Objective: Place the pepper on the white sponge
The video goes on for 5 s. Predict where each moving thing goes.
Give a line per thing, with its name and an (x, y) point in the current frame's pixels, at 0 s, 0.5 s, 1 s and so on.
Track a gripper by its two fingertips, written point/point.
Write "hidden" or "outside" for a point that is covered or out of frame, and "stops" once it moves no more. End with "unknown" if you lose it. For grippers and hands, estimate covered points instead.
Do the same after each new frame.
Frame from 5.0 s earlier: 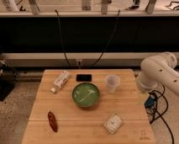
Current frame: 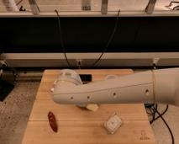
robot's right gripper: (96, 110)/(79, 97) (93, 113)/(75, 101) (91, 116)/(73, 104) (90, 117)/(72, 107) (88, 118)/(70, 109) (86, 119)/(67, 110) (83, 119)/(65, 112) (81, 120)/(63, 113) (80, 121)/(61, 116) (80, 122)/(61, 118) (80, 122)/(61, 120)

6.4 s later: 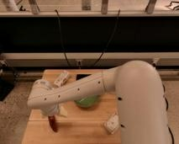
dark red pepper: (53, 122) (52, 121) (51, 120) (50, 119) (50, 119) (49, 118) (48, 117) (48, 117) (47, 116) stops
robot's right gripper: (66, 117)/(45, 119) (63, 121)/(41, 125) (61, 124)/(43, 129) (55, 126)/(49, 128) (53, 123)/(51, 123) (54, 121)/(50, 122) (53, 120)/(49, 121) (50, 120)/(48, 120) (49, 119)/(47, 120) (49, 118)/(47, 119) (47, 118)/(44, 119)

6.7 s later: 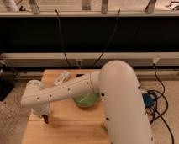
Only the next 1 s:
dark red pepper: (44, 114) (50, 115) (70, 116)
robot's right gripper: (46, 118)/(44, 118) (52, 117)/(50, 117) (72, 118)/(70, 118)

